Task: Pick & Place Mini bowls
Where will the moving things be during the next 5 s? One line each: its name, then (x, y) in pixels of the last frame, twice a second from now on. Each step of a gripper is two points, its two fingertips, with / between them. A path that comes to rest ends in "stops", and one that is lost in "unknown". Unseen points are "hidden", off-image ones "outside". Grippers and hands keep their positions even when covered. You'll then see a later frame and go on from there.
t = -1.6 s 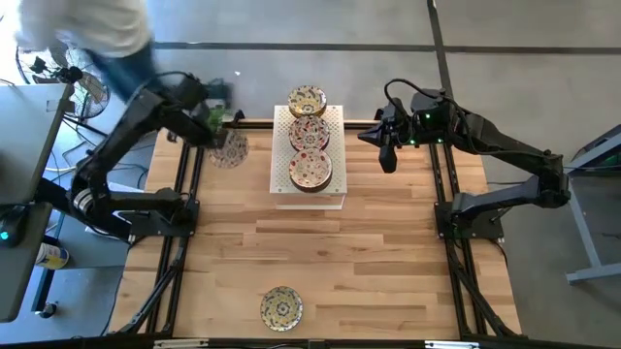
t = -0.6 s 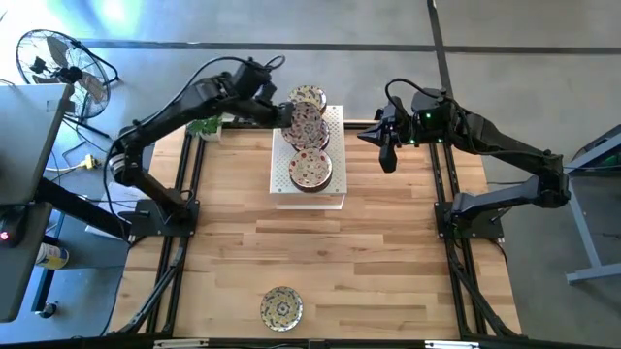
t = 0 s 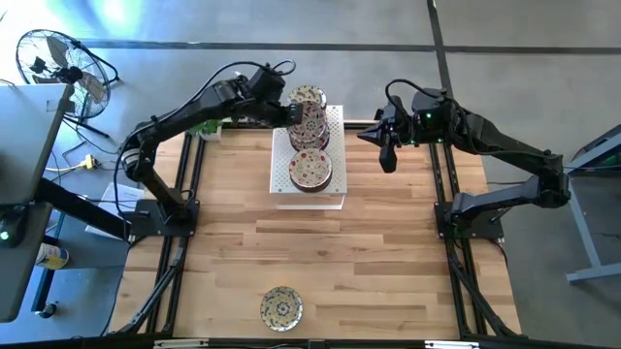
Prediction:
robot's left gripper: (292, 123)/(293, 123) (292, 128)/(294, 128) (290, 130)/(296, 130) (282, 128)/(290, 128) (278, 122)/(282, 124) (277, 165)/(277, 165) (266, 237)/(266, 237) (271, 278)/(272, 287) (274, 290)/(277, 297) (269, 297)/(273, 303) (269, 295)/(272, 302)
robot's right gripper: (357, 135)/(357, 135) (357, 134)/(357, 134) (357, 134)/(357, 134) (357, 134)/(357, 134) (357, 134)/(357, 134) (357, 134)/(357, 133) (357, 133)/(357, 133) (357, 134)/(357, 134) (357, 145)/(357, 145) (360, 150)/(360, 150) (360, 150)/(360, 150)

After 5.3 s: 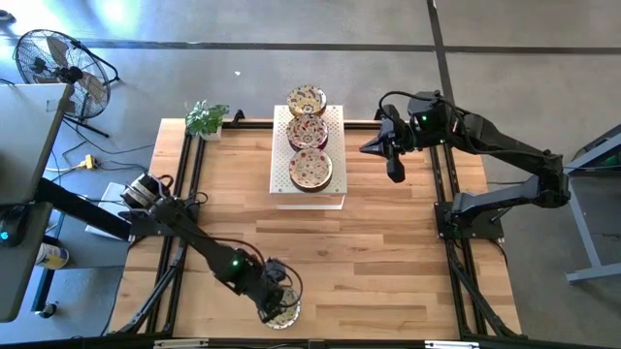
yellow floral mini bowl: (279, 306) (275, 302) (277, 304) (279, 306) (282, 312) (285, 314) (281, 297) (264, 260) (252, 211) (245, 181) (243, 174)
robot's left gripper: (268, 291)/(272, 298) (266, 293)/(269, 300) (270, 302)/(274, 310) (260, 292)/(264, 300) (264, 295)/(268, 302) (275, 301)/(275, 302) (275, 283)/(275, 283) (254, 244)/(254, 244) (236, 211)/(236, 211) (232, 188)/(232, 188) (233, 181)/(234, 180)

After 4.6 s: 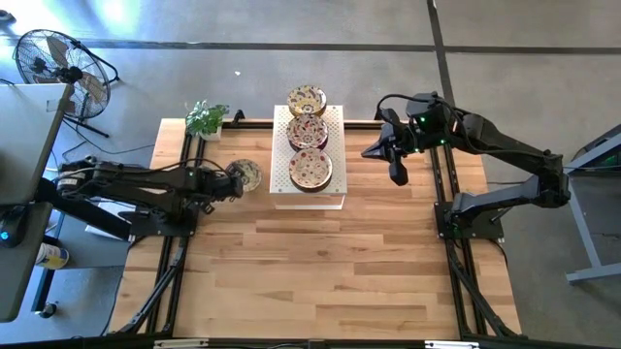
yellow floral mini bowl: (244, 175) (243, 174) (242, 172) (241, 170) (241, 170) (241, 170) (244, 170) (242, 137) (269, 109) (297, 80) (302, 87)
robot's left gripper: (232, 186)/(232, 186) (232, 184)/(235, 181) (234, 181)/(242, 180) (236, 148)/(237, 148) (235, 148)/(240, 154) (234, 153)/(238, 160) (240, 160)/(240, 160) (236, 133)/(236, 133) (243, 84)/(243, 84) (284, 84)/(285, 84) (289, 92)/(289, 92)
robot's right gripper: (362, 155)/(362, 155) (362, 155)/(362, 155) (361, 154)/(361, 154) (356, 137)/(356, 137) stops

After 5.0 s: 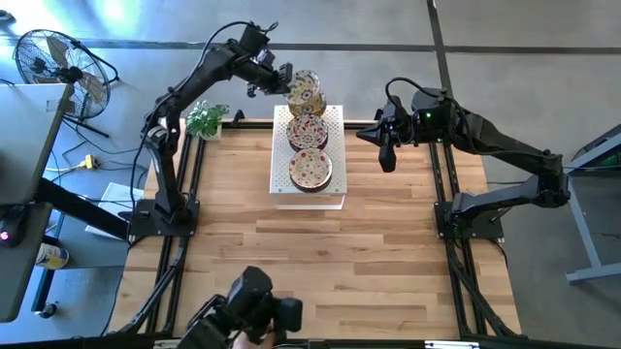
robot's left gripper: (289, 92)/(289, 92) (292, 96)/(292, 96) (288, 98)/(294, 96) (282, 92)/(289, 91) (301, 98)/(301, 98) (301, 123)/(301, 124) (273, 142)/(273, 142) (273, 149)/(273, 149) (263, 154)/(263, 154) (251, 162)/(251, 162) (243, 172)/(243, 172)
robot's right gripper: (356, 135)/(356, 135) (357, 135)/(357, 135) (357, 135)/(357, 135) (357, 134)/(357, 134) (356, 129)/(356, 129) (347, 136)/(347, 136) (368, 130)/(368, 130) (370, 128)/(370, 128) (374, 141)/(374, 141) (390, 155)/(390, 155) (394, 168)/(394, 168)

